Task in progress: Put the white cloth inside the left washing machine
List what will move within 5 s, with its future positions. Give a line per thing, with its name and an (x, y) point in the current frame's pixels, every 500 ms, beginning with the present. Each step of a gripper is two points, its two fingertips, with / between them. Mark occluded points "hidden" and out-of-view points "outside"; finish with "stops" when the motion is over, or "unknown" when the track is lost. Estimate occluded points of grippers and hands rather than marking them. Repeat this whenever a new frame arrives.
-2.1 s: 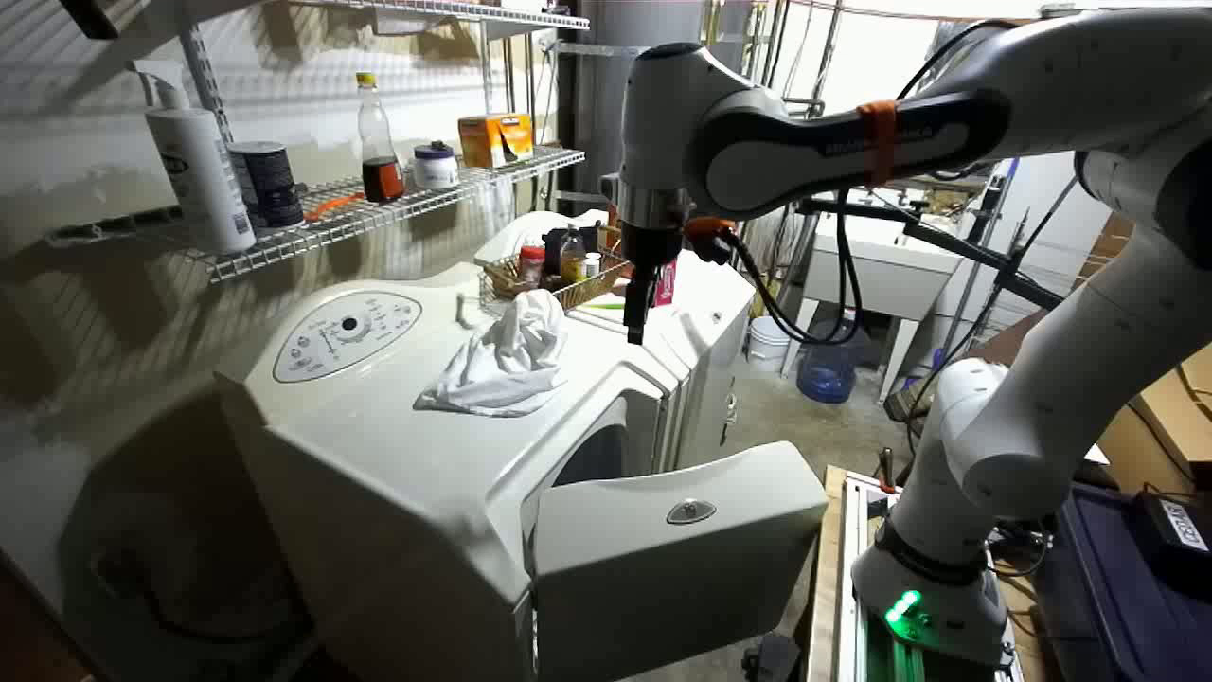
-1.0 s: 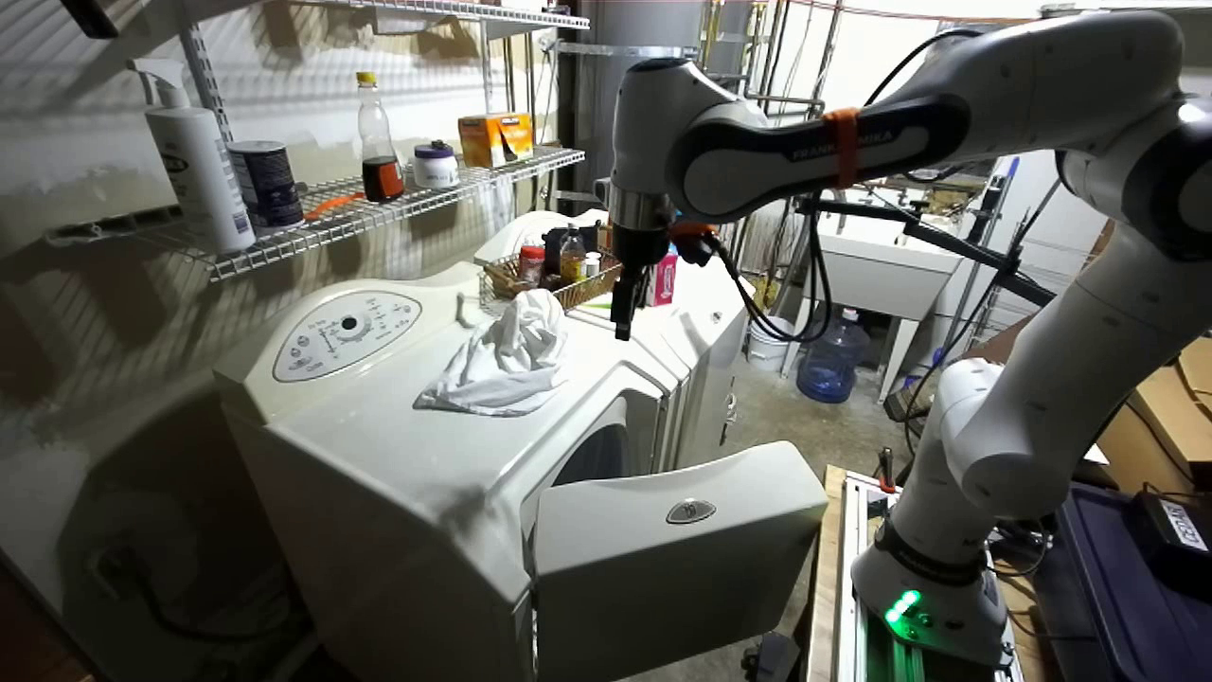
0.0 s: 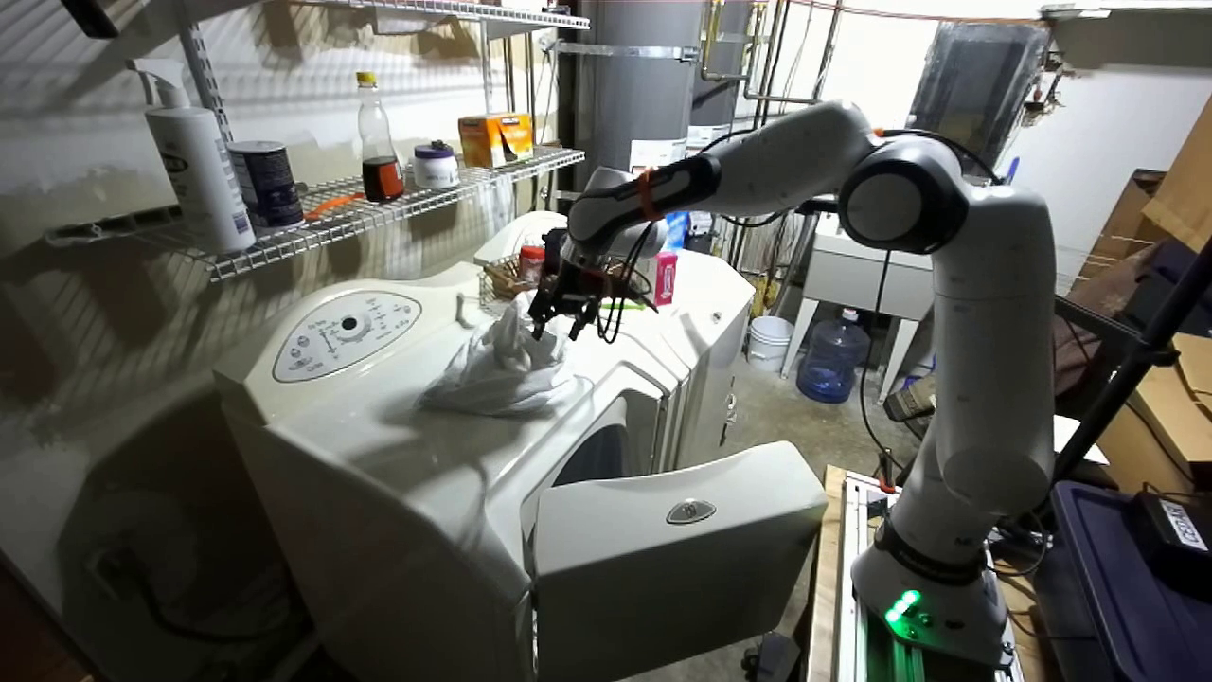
white cloth: (502, 360) (502, 360) (502, 360) (501, 360) (498, 360) (482, 363) (466, 369) (460, 372) (454, 375) (459, 380) (464, 385)
gripper: (573, 339)/(539, 338) (571, 347)/(537, 341) (573, 343)/(540, 339) (580, 352)/(547, 350) (560, 351)/(527, 344) (533, 347)/(500, 337) (514, 343)/(480, 331) (511, 341)/(473, 332) (494, 335)/(454, 337) (492, 353)/(453, 364) (487, 364)/(459, 378)

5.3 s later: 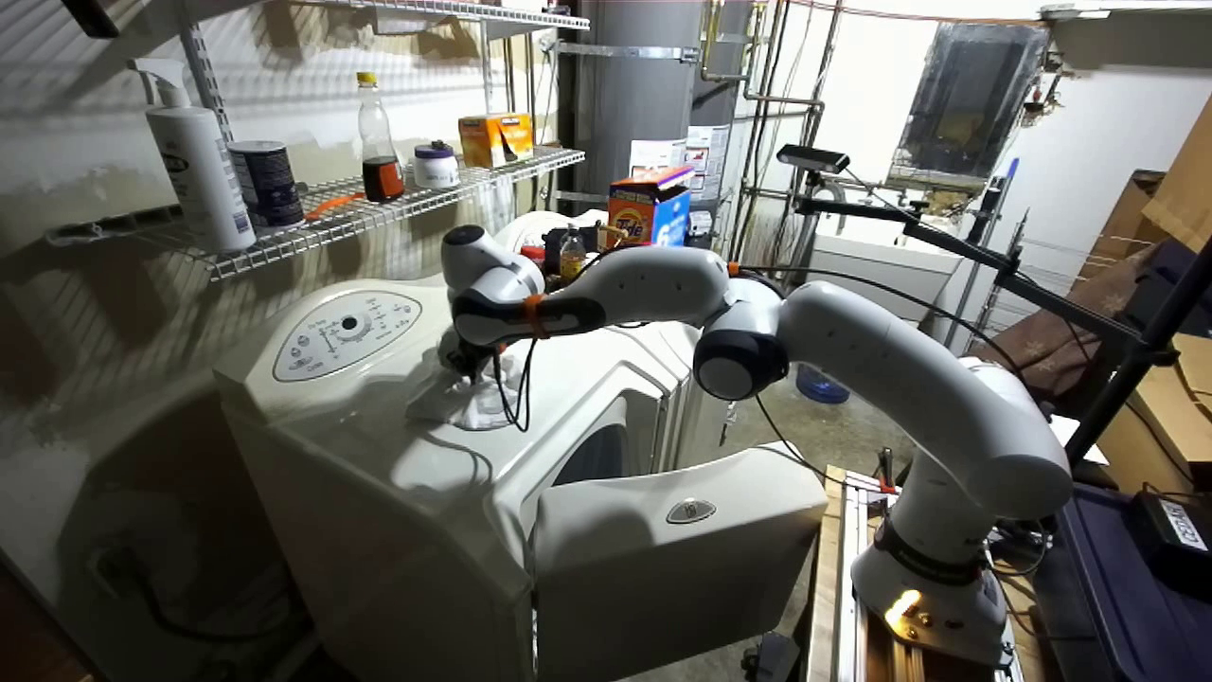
white cloth: (468, 388) (487, 394) (509, 358) (549, 359) (606, 389) (644, 430) (646, 449) (648, 467) (650, 483) (640, 488) (620, 494)
gripper: (492, 368)/(477, 378) (501, 371)/(496, 373) (513, 332)/(508, 334) (549, 332)/(543, 332) (608, 372)/(602, 373) (639, 402)/(633, 402) (640, 409)/(634, 410) (649, 450)/(643, 450) (661, 473)/(655, 472) (650, 475)/(645, 474) (632, 489)/(628, 487)

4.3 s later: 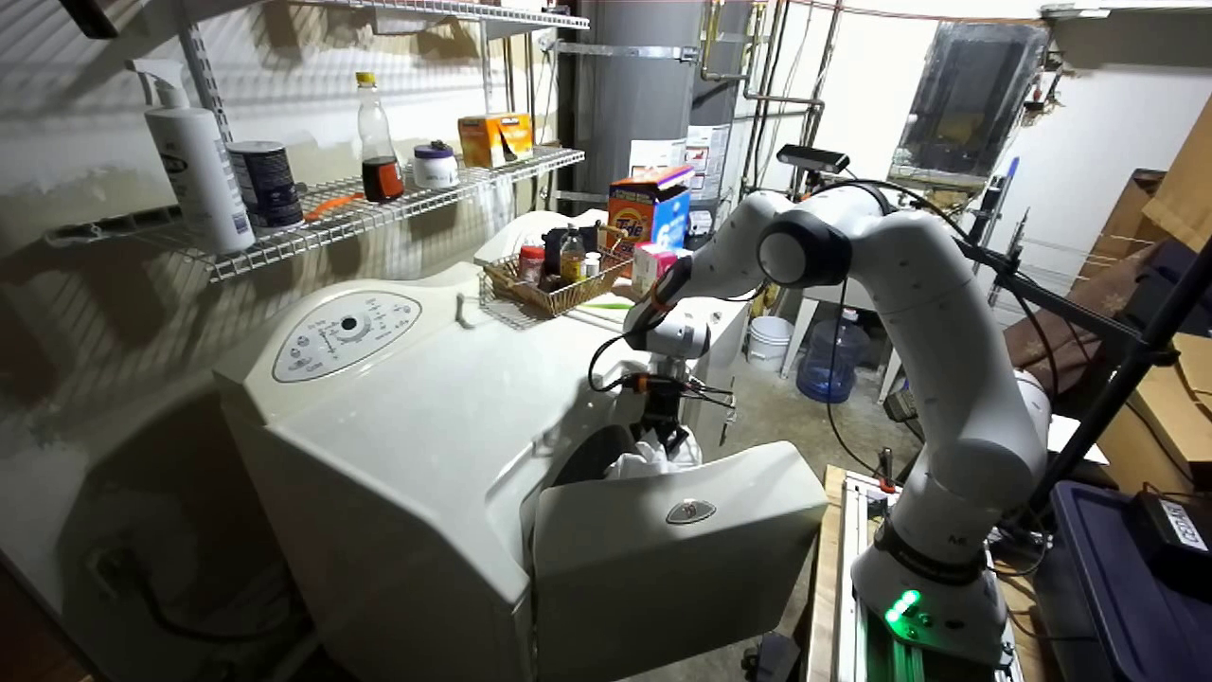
white cloth: (650, 485) (628, 492) (612, 495) (596, 498) hidden hidden hidden hidden hidden hidden hidden
gripper: (659, 473)/(654, 472) (637, 482)/(632, 480) (625, 494)/(621, 492) (606, 497)/(603, 494) (606, 517)/(603, 514) (618, 518)/(615, 515) (605, 511)/(603, 507) (603, 516)/(600, 512) (586, 516)/(583, 511) (562, 500)/(561, 495) (555, 471)/(554, 466)

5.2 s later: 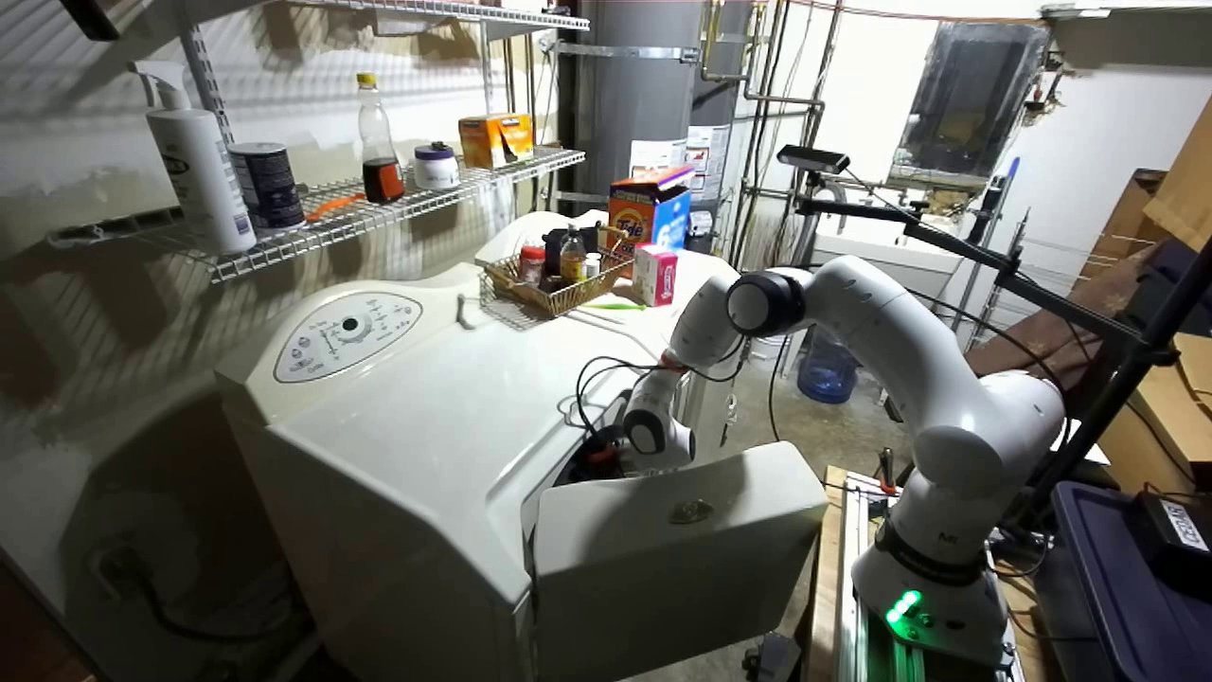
gripper: (554, 470)/(553, 465) (554, 472)/(553, 467) (535, 470)/(534, 465) (524, 451)/(523, 446) (529, 459)/(528, 444) (525, 476)/(522, 447) (539, 494)/(529, 464) (567, 504)/(551, 475) (584, 513)/(562, 484) (603, 512)/(577, 486) (629, 500)/(599, 480)

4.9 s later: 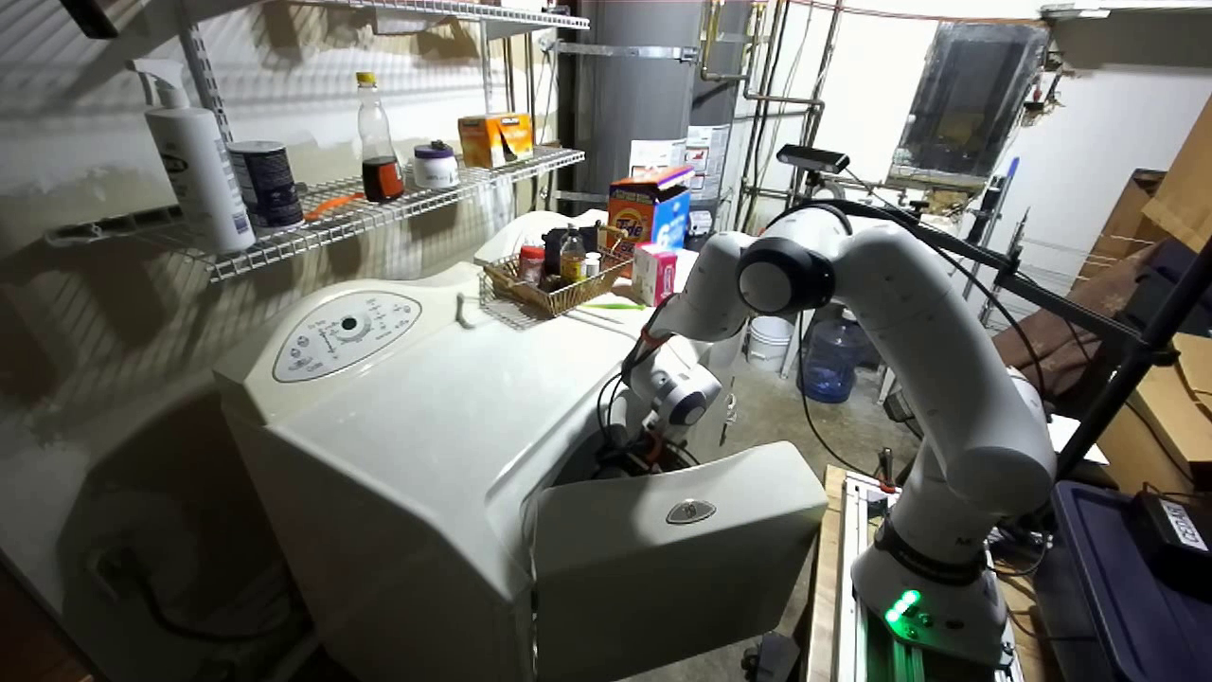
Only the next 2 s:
gripper: (626, 503)/(596, 482) (648, 487)/(613, 475) (680, 458)/(643, 455) (712, 411)/(677, 422) (707, 351)/(675, 366)

